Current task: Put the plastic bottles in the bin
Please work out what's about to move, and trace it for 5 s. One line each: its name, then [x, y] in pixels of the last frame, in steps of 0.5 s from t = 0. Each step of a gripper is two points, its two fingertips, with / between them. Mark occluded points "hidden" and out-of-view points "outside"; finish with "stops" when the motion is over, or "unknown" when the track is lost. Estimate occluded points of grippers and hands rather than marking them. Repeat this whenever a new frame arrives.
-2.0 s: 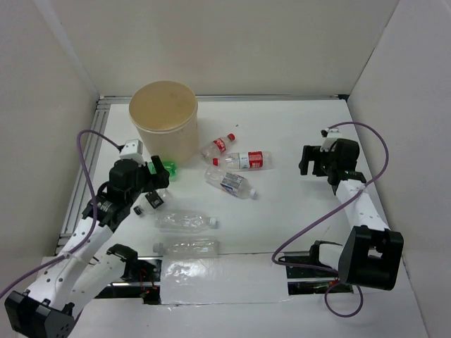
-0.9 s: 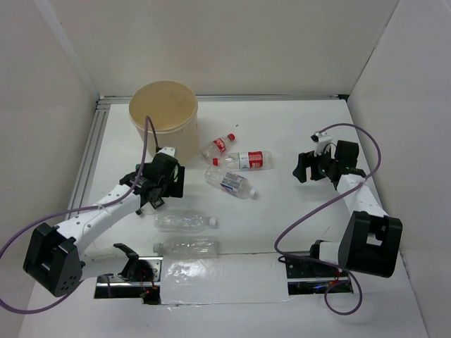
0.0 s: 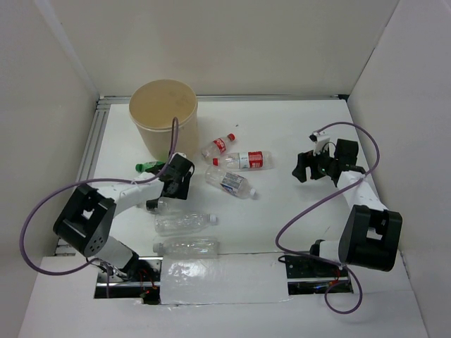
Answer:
small black-label bottle: [154, 205] [154, 205] [150, 207] [148, 206] [157, 177] [159, 128] hidden hidden hidden hidden hidden
large red-capped bottle: [243, 161] [243, 161] [243, 161] [243, 161] [243, 161] [243, 161] [243, 161] [241, 162] [247, 133] [184, 65] [166, 109]
robot's left gripper: [158, 190]/[179, 194] [159, 188]/[180, 176] [151, 212]/[164, 191] [148, 212]/[154, 199] [162, 175]/[169, 166] [166, 110]/[175, 102] [151, 101]/[171, 86] [133, 158]/[150, 140] [144, 186]/[155, 166] [146, 184]/[153, 162] [144, 190]/[150, 169]
robot's right gripper: [293, 173]/[310, 166] [292, 174]/[308, 167] [292, 174]/[307, 167] [292, 175]/[307, 167] [288, 173]/[297, 163] [275, 165]/[283, 152] [268, 161]/[271, 142] [249, 173]/[246, 158] [255, 145]/[254, 135] [188, 77]/[189, 62] [160, 111]/[162, 87]

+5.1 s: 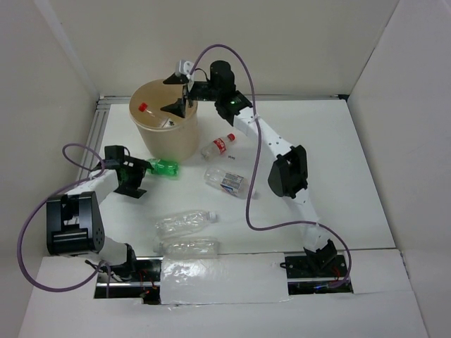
large red-capped bottle: [161, 119] [165, 122] [165, 122] [165, 122] [165, 122] [165, 122] [164, 123] [164, 123] [162, 124] [149, 123] [147, 123]
green bottle: [159, 167] [157, 168] [158, 167] [159, 162] [159, 134] [164, 106] [173, 115] [172, 110] [168, 114] [155, 118] [147, 123]
blue-label clear bottle: [230, 183] [230, 183] [230, 183] [230, 183] [230, 183] [230, 183] [235, 171] [244, 129] [202, 54] [166, 78] [156, 69]
beige round bin: [164, 120] [165, 120] [165, 119] [166, 119] [166, 119] [166, 119] [166, 119] [166, 119] [164, 119] [149, 119] [147, 119]
robot's left gripper: [145, 190]/[151, 169] [146, 181]/[152, 161] [152, 172]/[157, 156] [149, 177]/[156, 164] [150, 133]/[161, 126] [147, 96]/[162, 83] [159, 123]/[181, 124] [210, 177]/[220, 189] [203, 189]/[214, 206] [199, 189]/[209, 207] [193, 187]/[204, 205]
robot's right gripper: [160, 109]/[163, 84] [194, 115]/[198, 90] [218, 140]/[222, 118] [230, 161]/[233, 142] [232, 173]/[234, 158] [225, 182]/[231, 166] [222, 184]/[227, 176] [240, 125]/[246, 116] [190, 62]/[195, 50] [157, 85]/[161, 74] [145, 74]/[151, 61]

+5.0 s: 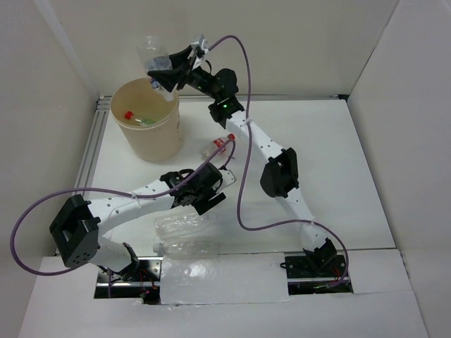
large red-capped bottle: [147, 123] [152, 124] [159, 126] [163, 127] [163, 127] [163, 127] [163, 127] hidden hidden [163, 127] [163, 127]
green bottle: [147, 123] [151, 123] [159, 125] [162, 125] [162, 125] hidden hidden hidden hidden hidden hidden
blue-label clear bottle: [157, 68] [156, 79] [177, 79] [171, 114] [168, 117] [163, 125] hidden hidden [163, 125] stops
clear unlabelled bottle: [185, 223] [185, 223] [185, 223] [185, 223] [186, 223] [192, 200] [203, 152] [182, 88] [170, 115] [166, 113] [166, 113]
clear unlabelled bottle: [187, 248] [187, 248] [187, 248] [187, 248] [187, 248] [188, 246] [189, 241] [190, 240] [188, 244] [187, 246] [203, 208]
beige round bin: [147, 119] [153, 120] [162, 120] stops
robot's left gripper: [194, 187]/[205, 205] [189, 193]/[200, 210] [186, 196]/[198, 214] [189, 194]/[200, 213] [194, 198]/[204, 217] [198, 210]/[201, 218] [217, 146]/[224, 154] [177, 71]/[188, 73] [146, 75]/[174, 72] [127, 121]/[157, 120] [138, 146]/[165, 148]
robot's right gripper: [147, 73]/[153, 60] [139, 89]/[146, 79] [169, 80]/[175, 71] [160, 92]/[168, 75] [214, 60]/[224, 46] [244, 100]/[252, 90] [263, 131]/[271, 116] [235, 185]/[234, 181] [210, 223]/[204, 205] [186, 252]/[186, 231] [189, 227]/[193, 217]

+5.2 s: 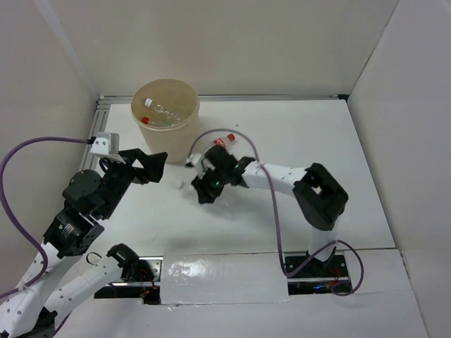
clear unlabelled bottle: [207, 196] [222, 97] [167, 83] [165, 114] stops
small red-label cola bottle: [218, 147] [218, 147] [218, 147] [218, 147] [218, 147] [218, 148] [227, 148] [231, 127] [205, 95] [181, 112] [173, 118]
robot's left gripper: [142, 149]/[167, 152] [168, 170]/[190, 176] [183, 189]/[203, 198] [183, 191]/[204, 198] [180, 194]/[201, 200] [177, 199]/[199, 204] [176, 199]/[198, 203] [175, 198]/[197, 202] [176, 200]/[197, 204] [177, 201]/[198, 205] [188, 189]/[209, 195]
robot's right gripper: [200, 202]/[205, 192] [215, 105]/[220, 93] [157, 94]/[163, 75] [181, 79]/[187, 62] [234, 126]/[233, 105] [224, 150]/[215, 131] [221, 158]/[214, 144] [239, 140]/[236, 128] [168, 98]/[166, 81] [162, 112]/[162, 85] [252, 96]/[275, 83]

